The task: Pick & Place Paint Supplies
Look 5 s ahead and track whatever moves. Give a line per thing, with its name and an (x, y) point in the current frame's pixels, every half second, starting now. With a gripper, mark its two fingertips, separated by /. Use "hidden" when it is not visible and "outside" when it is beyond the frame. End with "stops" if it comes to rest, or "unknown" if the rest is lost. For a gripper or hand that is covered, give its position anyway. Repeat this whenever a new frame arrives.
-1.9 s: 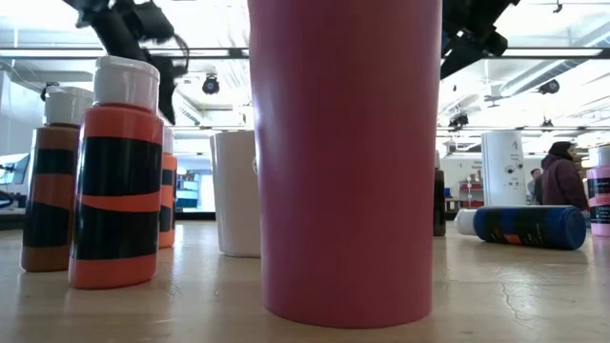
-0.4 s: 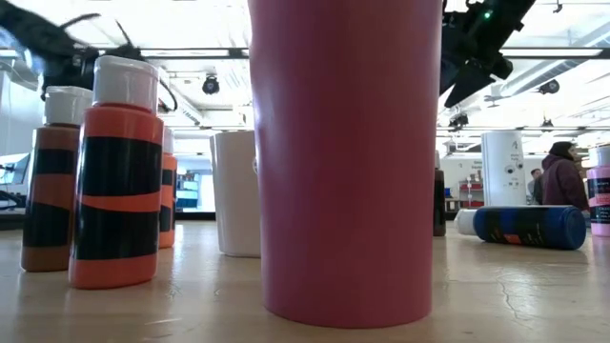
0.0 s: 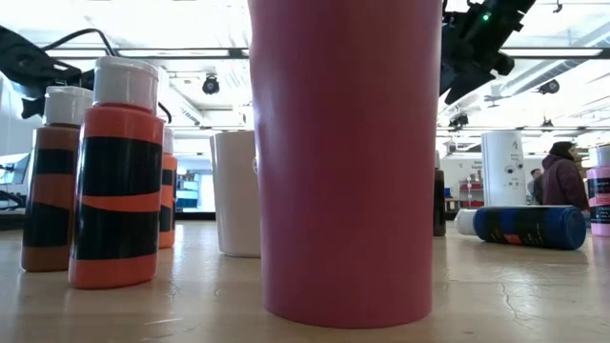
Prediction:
yellow paint bottle: hidden hidden hidden hidden hidden hidden (213, 158) (208, 141) (201, 112) (194, 84) (170, 46)
robot's left gripper: (131, 201)/(147, 201) (138, 195)/(162, 195) (141, 192)/(167, 195) (150, 195)/(176, 199) (155, 199)/(174, 203) (161, 200)/(169, 203) (195, 187)/(201, 185) (215, 131)/(216, 125) (203, 96)/(201, 91) (198, 94)/(194, 88) (178, 58)/(169, 47)
robot's right gripper: (429, 102)/(446, 103) (426, 100)/(446, 101) (422, 100)/(445, 101) (421, 99)/(441, 99) (422, 99)/(439, 99) (422, 98)/(438, 99) (421, 100)/(437, 103) (396, 80)/(409, 89) (384, 60)/(396, 72) (381, 54)/(393, 65) (368, 5)/(373, 25)

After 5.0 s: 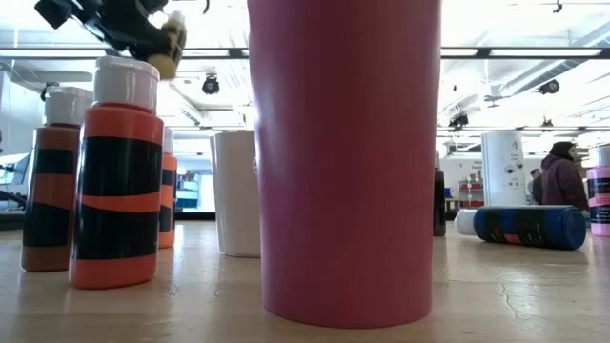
yellow paint bottle: (170, 46) (181, 19) (201, 26) (222, 33) (230, 35) (230, 35) (230, 35) (242, 33) hidden hidden hidden
robot's left gripper: (178, 58)/(169, 47) (194, 27)/(184, 13) (234, 51)/(228, 42) (237, 48)/(232, 41) (237, 47)/(232, 41) (237, 48)/(232, 41) (237, 46)/(232, 40) (235, 49)/(228, 39) (200, 47)/(194, 38) (185, 42)/(181, 35) (187, 37)/(185, 29)
robot's right gripper: (368, 5)/(373, 25) outside outside outside/(259, 6) outside/(238, 16) (229, 5)/(236, 18) (229, 5)/(235, 15) (233, 6)/(238, 14) outside outside outside

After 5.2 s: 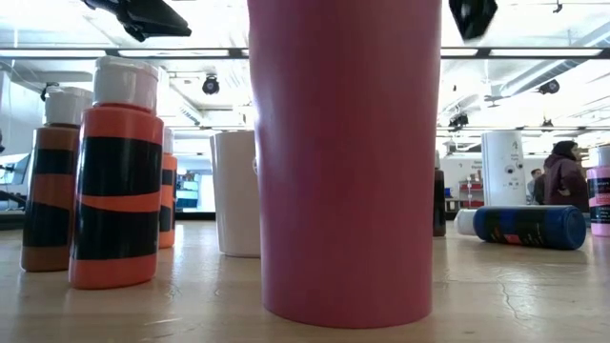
white mug: (256, 193) (256, 193) (256, 193) (260, 193) (276, 193) (287, 193) stops
robot's left gripper: (188, 36)/(187, 28) (197, 30)/(197, 19) (205, 32)/(205, 21) (205, 32)/(206, 22) (205, 32)/(205, 22) (205, 32)/(205, 22) (205, 32)/(205, 22) (205, 32)/(205, 22) (205, 32)/(206, 22) (208, 40)/(209, 31) (187, 58)/(197, 56)
robot's right gripper: outside (396, 30)/(395, 41) (362, 87)/(364, 94) (363, 130)/(366, 133) (365, 148)/(369, 150) (363, 144)/(369, 148) (394, 54)/(394, 67) (476, 41)/(471, 57) (474, 36)/(470, 47) (441, 77)/(436, 83) (429, 100)/(425, 108)

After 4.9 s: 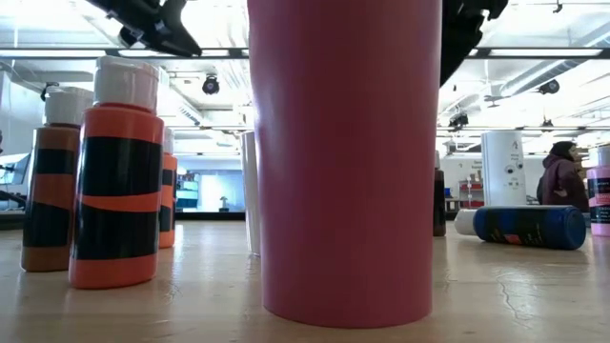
robot's left gripper: (189, 56)/(199, 54) (175, 59)/(188, 59) stops
robot's right gripper: (429, 95)/(425, 101) (435, 126)/(430, 135) (428, 143)/(425, 152) (426, 157)/(424, 164) (422, 174)/(420, 177) (418, 105)/(417, 112) outside/(396, 10) outside (370, 11)/(364, 23) (360, 27)/(364, 40) (363, 46)/(375, 59)

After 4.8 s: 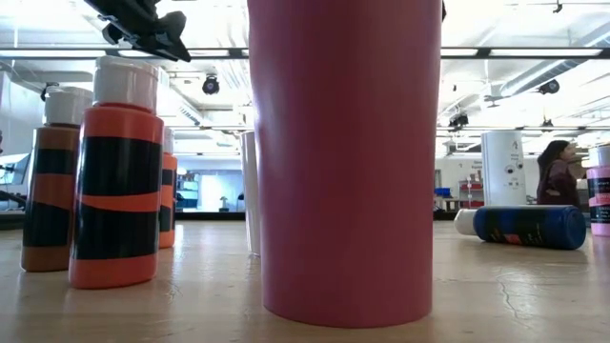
robot's right gripper: (359, 31)/(369, 45) (354, 55)/(367, 67) (345, 41)/(356, 57) (339, 70)/(352, 82) (337, 100)/(352, 109) (333, 124)/(349, 130) (331, 132)/(347, 138) (335, 139)/(351, 144) (330, 139)/(351, 146) (330, 137)/(346, 143) (327, 112)/(347, 121)

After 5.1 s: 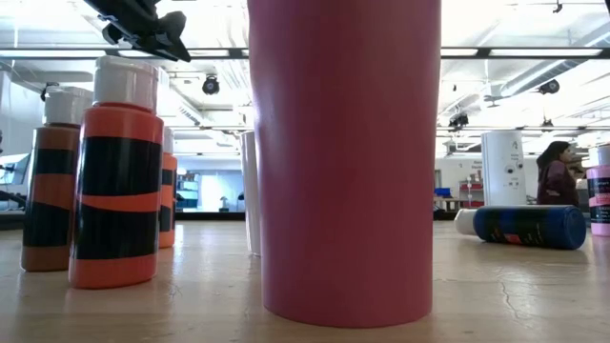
robot's right gripper: (331, 107)/(350, 117) (347, 60)/(360, 72) (392, 14)/(397, 24) (531, 30)/(531, 32) outside outside outside outside/(608, 40) (602, 37)/(602, 38) (565, 45)/(566, 48) (517, 29)/(517, 39)

